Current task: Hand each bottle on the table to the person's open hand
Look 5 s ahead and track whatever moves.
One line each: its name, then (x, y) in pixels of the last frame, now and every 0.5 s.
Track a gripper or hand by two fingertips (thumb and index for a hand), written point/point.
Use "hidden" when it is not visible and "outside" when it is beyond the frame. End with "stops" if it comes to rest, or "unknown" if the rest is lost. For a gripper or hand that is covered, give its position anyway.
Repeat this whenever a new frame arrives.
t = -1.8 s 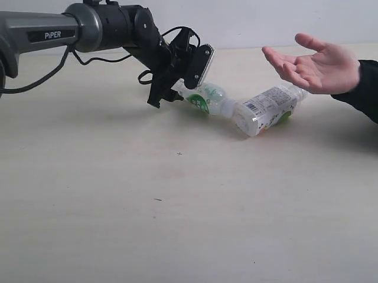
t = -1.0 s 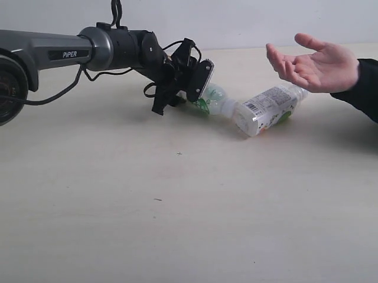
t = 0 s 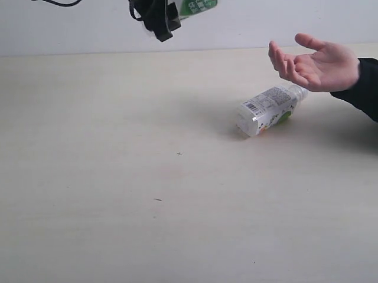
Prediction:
clear bottle with green label: (183, 6) (167, 5) (221, 19) (291, 33) (317, 32) (316, 41) (314, 52) (311, 56) (308, 60) (307, 67) (304, 67)
person's hand: (296, 37)/(272, 42) (296, 37)/(273, 42) (296, 38)/(273, 43) (297, 40)/(273, 45) (297, 41)/(273, 47) (297, 42)/(273, 50) (297, 43)/(273, 53) (296, 45)/(272, 56) (295, 46)/(272, 58) (301, 45)/(273, 60) (304, 45)/(273, 60)
robot's left gripper: outside/(187, 31) (160, 8)/(192, 22) (219, 34)/(264, 36) (306, 49)/(361, 37) (327, 62)/(376, 46) (321, 73)/(366, 59) (316, 94)/(358, 82) (316, 95)/(358, 82) (311, 95)/(353, 82) (309, 93)/(356, 80) (306, 91)/(355, 78)

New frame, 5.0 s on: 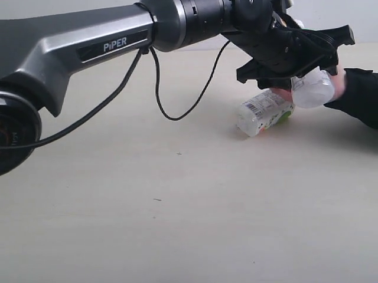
clear bottle with green label: (304, 67) (326, 52) (344, 40) hidden hidden hidden hidden hidden hidden hidden hidden
person's hand: (304, 45)/(273, 60) (334, 32)/(295, 37) (358, 22)/(312, 18) outside outside outside outside (351, 45)/(347, 70) (265, 85)/(227, 115) (268, 85)/(229, 117) (271, 84)/(232, 117)
robot's left gripper: (306, 91)/(355, 78) (292, 64)/(341, 50) (323, 2)/(324, 2) (329, 22)/(329, 22) (175, 39)/(176, 39) (69, 138)/(69, 139) (66, 200)/(66, 200) (64, 196)/(65, 196) (59, 178)/(60, 179) (26, 119)/(27, 120) outside

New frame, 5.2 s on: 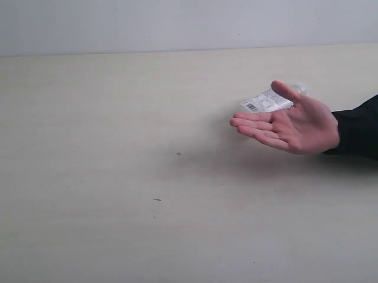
clear bottle with white label: (270, 110) (270, 110) (270, 110) (270, 110) (270, 110) (270, 110) (270, 109) (271, 108) (269, 102) (266, 85) (270, 69)
person's hand: (273, 84)/(234, 115) (272, 86)/(237, 114) (274, 84)/(239, 112) (275, 82)/(240, 111) (278, 79)/(241, 111) (280, 77)/(242, 113) (277, 82)/(240, 120) (275, 87)/(241, 128) (276, 84)/(240, 126) (276, 82)/(236, 122) (280, 80)/(237, 116)
robot's left gripper: outside outside (150, 1)/(150, 1) (217, 56)/(220, 58) (249, 79)/(266, 92) (256, 82)/(280, 101) (256, 105)/(281, 128) (255, 111)/(277, 134) (257, 109)/(276, 130) (249, 87)/(271, 105) (257, 75)/(281, 92)

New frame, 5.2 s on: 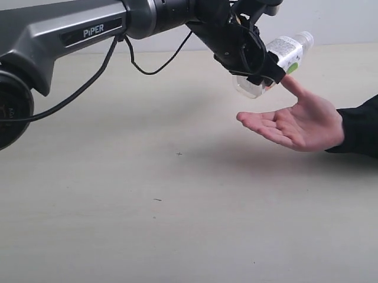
clear bottle with white label: (272, 65) (283, 61) (293, 58) (277, 74) hidden (282, 97) (295, 104) (294, 113) (293, 109) (291, 106) hidden
person's hand: (282, 78)/(239, 114) (285, 81)/(238, 112) (288, 83)/(237, 110) (289, 85)/(237, 110) outside outside (292, 88)/(237, 108) (292, 90)/(240, 110) outside outside outside
robot's left gripper: (260, 72)/(286, 89) (256, 67)/(284, 83) (265, 70)/(301, 83) (285, 92)/(335, 98) (279, 90)/(336, 86) (289, 122)/(340, 113) (302, 130)/(351, 122) (298, 137)/(345, 131) (294, 138)/(349, 131) (300, 123)/(358, 115) (306, 79)/(347, 77)

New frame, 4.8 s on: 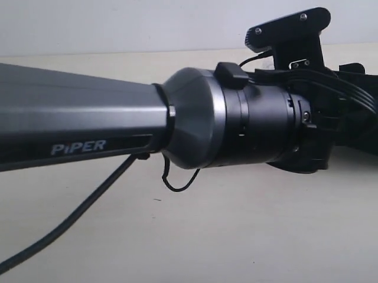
clear bottle with white label: (291, 104) (295, 100) (319, 74) hidden hidden hidden hidden hidden hidden hidden hidden
person's hand: outside (304, 87)/(255, 84) (322, 57)/(278, 55) outside outside outside outside outside outside outside outside
robot's left gripper: (302, 98)/(365, 90) (279, 38)/(279, 38) (196, 59)/(197, 59) (181, 150)/(181, 151) (170, 148)/(171, 149) (179, 242)/(179, 243) (76, 226)/(77, 227) (16, 218)/(16, 218) (1, 231)/(1, 232) (3, 238)/(3, 239) outside

